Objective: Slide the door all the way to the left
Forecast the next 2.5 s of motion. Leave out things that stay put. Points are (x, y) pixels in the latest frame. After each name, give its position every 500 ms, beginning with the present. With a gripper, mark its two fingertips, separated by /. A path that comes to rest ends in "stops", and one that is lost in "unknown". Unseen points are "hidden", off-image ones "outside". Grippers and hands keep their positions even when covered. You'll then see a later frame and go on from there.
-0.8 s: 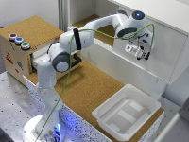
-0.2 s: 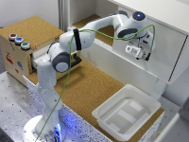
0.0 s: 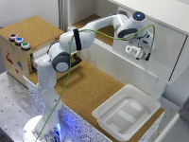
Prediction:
white sliding cabinet door: (146, 43) (144, 42) (138, 39) (132, 36) (126, 33) (123, 32)
robot gripper: (137, 59)/(139, 58) (135, 58)/(137, 57) (130, 55)/(132, 54) (124, 52)/(126, 51) (119, 49)/(121, 48) (115, 47)/(118, 46)

